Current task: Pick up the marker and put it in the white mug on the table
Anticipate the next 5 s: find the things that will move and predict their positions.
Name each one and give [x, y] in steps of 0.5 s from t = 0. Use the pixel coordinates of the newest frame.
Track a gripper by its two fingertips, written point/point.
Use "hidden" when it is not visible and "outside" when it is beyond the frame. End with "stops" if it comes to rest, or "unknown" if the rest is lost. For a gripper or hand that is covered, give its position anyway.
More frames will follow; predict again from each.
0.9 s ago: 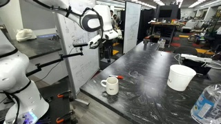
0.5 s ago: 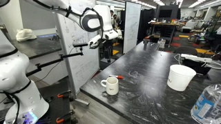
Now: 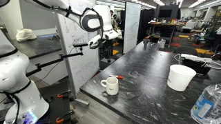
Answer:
marker with red cap: [116, 77] [116, 77] [116, 77] [116, 77] [116, 77] [116, 77] [116, 77] [116, 77] [116, 76] [116, 74] [117, 71]
gripper: [110, 62]/[112, 56] [110, 62]/[112, 56] [108, 61]/[111, 57] [109, 65]/[111, 62] [111, 70]/[113, 66] [112, 74]/[115, 70] [114, 75]/[116, 71] [114, 77]/[116, 73] [114, 77]/[115, 74] [113, 76]/[114, 75] [114, 72]/[114, 70]

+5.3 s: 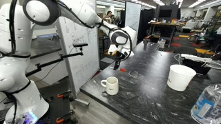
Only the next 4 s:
marker with red cap: [118, 69] [115, 71] [112, 72] [108, 73] [108, 76] [109, 80] [110, 83] [111, 84] [111, 85]
gripper: [115, 70]/[115, 69] [110, 71]/[111, 69] [108, 73]/[108, 71] [106, 74]/[106, 72] [102, 76]/[102, 74] [102, 78]/[103, 75] [108, 79]/[109, 73] [114, 73]/[115, 67] [112, 68]/[113, 63]

